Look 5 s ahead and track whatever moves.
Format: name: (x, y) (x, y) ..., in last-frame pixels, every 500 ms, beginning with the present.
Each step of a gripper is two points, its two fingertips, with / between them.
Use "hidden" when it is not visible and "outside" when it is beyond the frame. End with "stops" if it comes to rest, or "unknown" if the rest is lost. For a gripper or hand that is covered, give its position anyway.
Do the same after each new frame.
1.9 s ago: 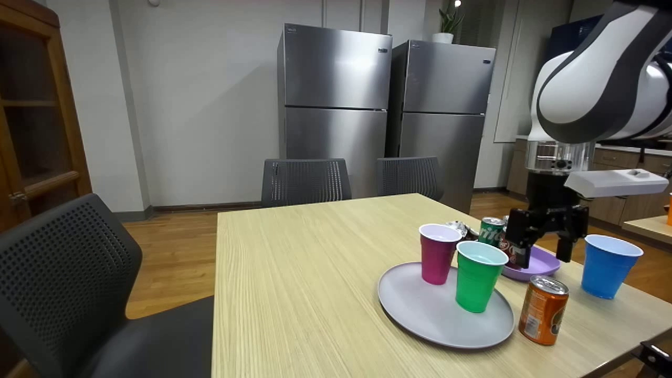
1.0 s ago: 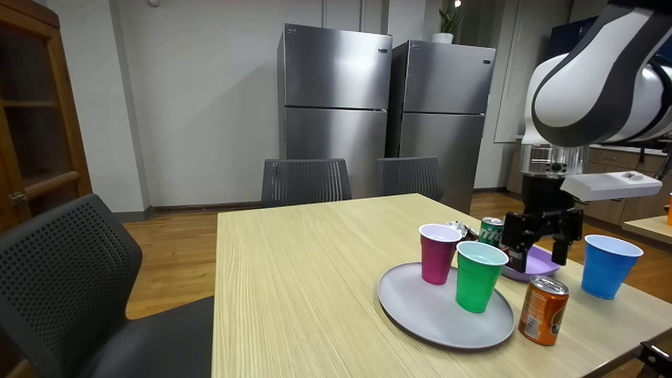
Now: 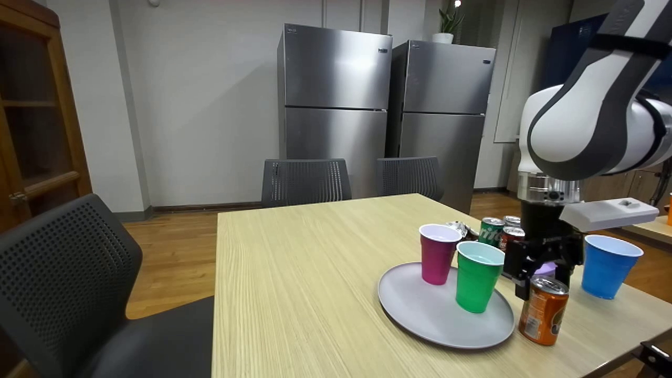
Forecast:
orange soda can: (543, 311) (543, 311) (544, 310) (551, 309) (564, 303) (571, 288) (567, 274) (562, 260) (560, 251) (561, 248) (563, 245)
gripper: (559, 287)/(526, 298) (563, 295)/(530, 308) (560, 303)/(538, 311) (562, 302)/(541, 311) (580, 298)/(556, 304) (588, 283)/(562, 287) (580, 261)/(554, 264) (576, 252)/(550, 253) (576, 247)/(550, 248) (577, 245)/(551, 247) (579, 242)/(553, 243)

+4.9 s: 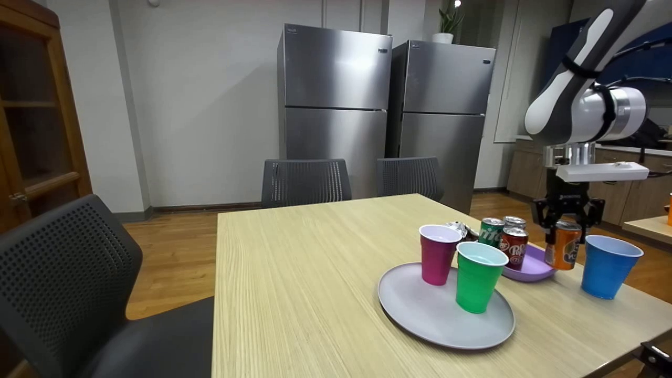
orange soda can: (564, 246) (558, 244) (551, 244) (542, 245) (534, 245) stops
gripper: (579, 243)/(553, 244) (574, 241)/(548, 242) (567, 241)/(542, 241) (559, 243)/(534, 243) (549, 243)/(525, 242) (549, 244)/(525, 243) (557, 241)/(521, 240) (560, 234)/(524, 233) (577, 219)/(538, 217) (612, 209)/(568, 206) (639, 222)/(590, 219)

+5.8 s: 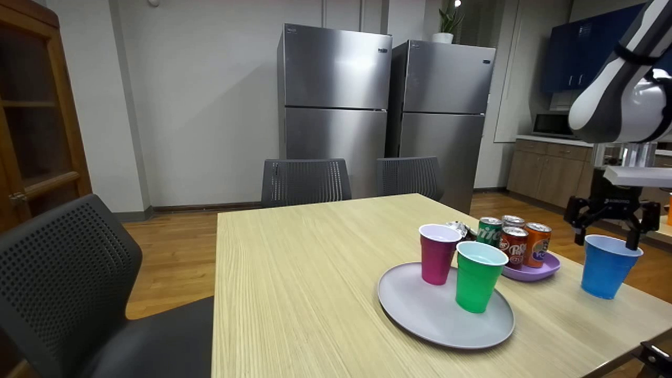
blue plastic cup: (609, 267) (609, 267) (609, 267) (615, 265) (630, 262) (647, 268) (646, 277) (602, 263) (573, 245) (555, 227) (536, 209)
gripper: (630, 248)/(583, 245) (609, 253)/(566, 251) (600, 255)/(573, 254) (596, 256)/(594, 256) (612, 250)/(611, 250) (633, 255)/(632, 255) (637, 271)/(636, 271) (586, 253)/(585, 254) (556, 240)/(555, 241) (544, 213)/(543, 213) (526, 193)/(526, 194)

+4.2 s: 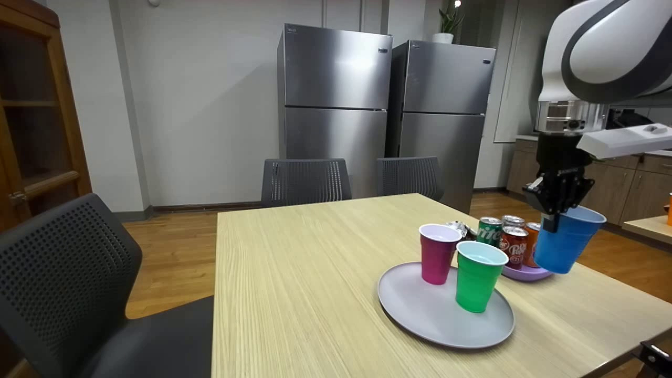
blue plastic cup: (566, 238) (547, 220) (528, 202) (504, 204) (484, 221) (468, 238) (453, 251) (441, 263) (429, 276) (416, 277) (425, 275)
gripper: (552, 230)/(551, 231) (539, 203)/(539, 203) (514, 190)/(513, 190) (486, 190)/(485, 190) (465, 210)/(464, 210) (445, 230)/(444, 230) (433, 244)/(432, 244) (422, 260)/(422, 261) (411, 272)/(411, 272) (395, 272)/(394, 272) (406, 269)/(405, 269)

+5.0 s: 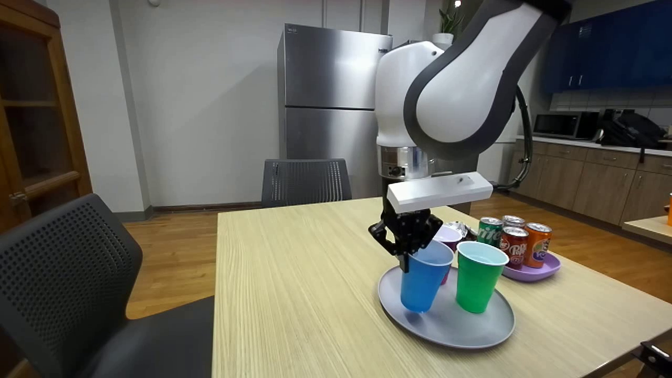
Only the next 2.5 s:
gripper: (406, 269)/(405, 269) (408, 270)/(407, 271) (413, 271)/(406, 272) (426, 265)/(394, 274) (430, 259)/(388, 271) (425, 256)/(383, 266)

